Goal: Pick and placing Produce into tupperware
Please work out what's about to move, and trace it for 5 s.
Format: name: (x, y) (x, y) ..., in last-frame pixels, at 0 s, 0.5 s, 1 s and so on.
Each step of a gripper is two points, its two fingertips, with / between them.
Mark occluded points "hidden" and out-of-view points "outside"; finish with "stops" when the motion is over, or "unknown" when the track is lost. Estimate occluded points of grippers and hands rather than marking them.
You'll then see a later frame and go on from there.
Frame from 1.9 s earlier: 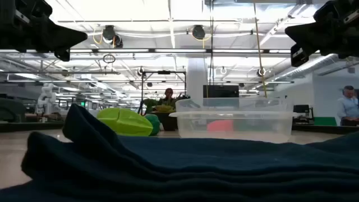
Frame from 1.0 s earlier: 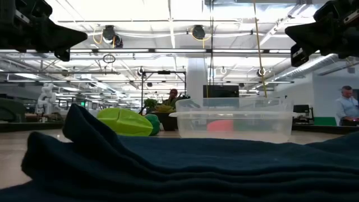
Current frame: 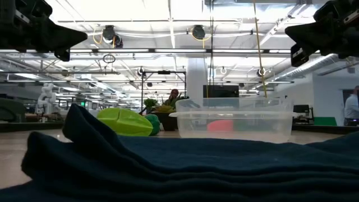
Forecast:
robot's left gripper: (87, 36)/(86, 36) (87, 36)/(86, 36) (87, 36)/(86, 36) (87, 36)/(86, 36) (87, 36)/(86, 36) (87, 36)/(86, 36) (87, 36)/(86, 36) (87, 36)/(86, 36) (87, 34)/(86, 34) (86, 47)/(85, 46) (86, 47)/(85, 46)

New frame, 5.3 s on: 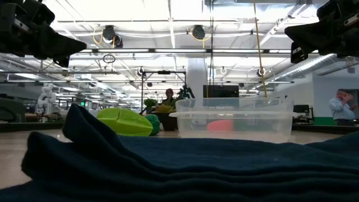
robot's left gripper: (86, 47)/(85, 46) (86, 47)/(85, 46) (86, 47)/(85, 46) (85, 55)/(85, 54) (96, 57)/(90, 51) (109, 50)/(103, 42) (135, 38)/(130, 27) (151, 57)/(146, 46) (155, 79)/(147, 73) (157, 100)/(146, 97) (157, 109)/(147, 105)
robot's right gripper: (285, 36)/(285, 36) (284, 37)/(284, 37) (279, 42)/(276, 45) (279, 39)/(272, 47) (279, 38)/(272, 46) (279, 38)/(272, 46) (279, 38)/(272, 46) (279, 38)/(272, 46) (279, 38)/(272, 46) (280, 42)/(272, 49) (280, 42)/(272, 50)

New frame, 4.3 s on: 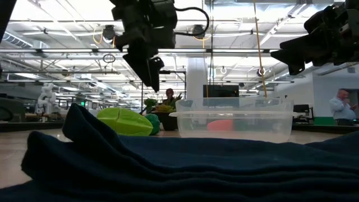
green toy bell pepper: (150, 125) (150, 125) (150, 125) (150, 125) (150, 125) (150, 122) (151, 117) (151, 107) (147, 81) (146, 63) (161, 58)
robot's left gripper: (157, 92)/(149, 88) (158, 101)/(148, 96) (156, 115)/(144, 112) (155, 124)/(143, 123) (157, 131)/(145, 131) (158, 130)/(146, 131) (157, 130)/(149, 131) (160, 110)/(152, 111) (155, 84)/(148, 83) (148, 73)/(142, 69) (168, 66)/(162, 60)

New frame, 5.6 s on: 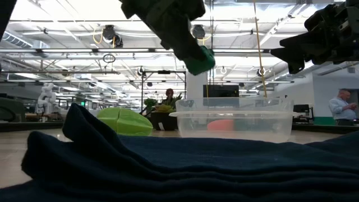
green toy bell pepper: (200, 61) (209, 83) (217, 94) (221, 102) (219, 115) (218, 120) stops
robot's left gripper: (208, 68)/(204, 61) (220, 88)/(214, 86) (227, 94)/(220, 93) (229, 112)/(223, 114) (225, 125)/(220, 127) (226, 125)/(220, 127) (226, 124)/(219, 126) (217, 76)/(210, 75) (204, 57)/(203, 57) (195, 21)/(195, 21) (162, 16)/(162, 16)

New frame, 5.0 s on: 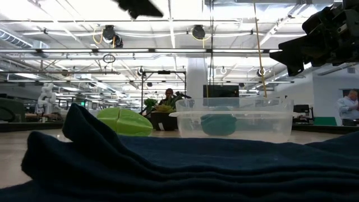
robot's left gripper: (162, 16)/(162, 16) (135, 28)/(135, 28) (106, 34)/(106, 34) (96, 37)/(96, 37) (96, 42)/(95, 41) (96, 42)/(95, 42) (95, 42)/(95, 42) (95, 42)/(95, 42) (96, 42)/(95, 42) (96, 42)/(95, 42) (95, 46)/(94, 45)
robot's right gripper: (278, 44)/(271, 51) (278, 44)/(271, 51) (278, 43)/(271, 51) (278, 38)/(270, 46) (278, 38)/(270, 46) (276, 36)/(271, 41) (270, 37)/(270, 37) (256, 48)/(256, 48) (232, 39)/(232, 39) (206, 42)/(206, 42) (203, 44)/(203, 44)

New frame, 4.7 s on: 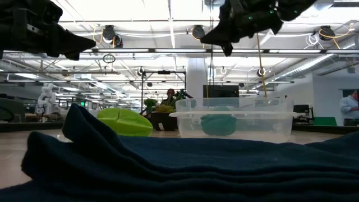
robot's left gripper: (96, 44)/(95, 44) (95, 46)/(94, 45) (96, 47)/(95, 47) (97, 50)/(96, 50) (97, 51)/(96, 50) (96, 53)/(95, 53) (96, 55)/(95, 55) stops
robot's right gripper: (201, 38)/(201, 38) (204, 46)/(204, 46) (211, 69)/(211, 69) (211, 70)/(211, 70) (209, 70)/(210, 76) (210, 85)/(213, 90) (217, 94)/(221, 99) (227, 106)/(230, 109) (226, 112)/(230, 115) (229, 120)/(233, 122) (231, 125)/(233, 126)

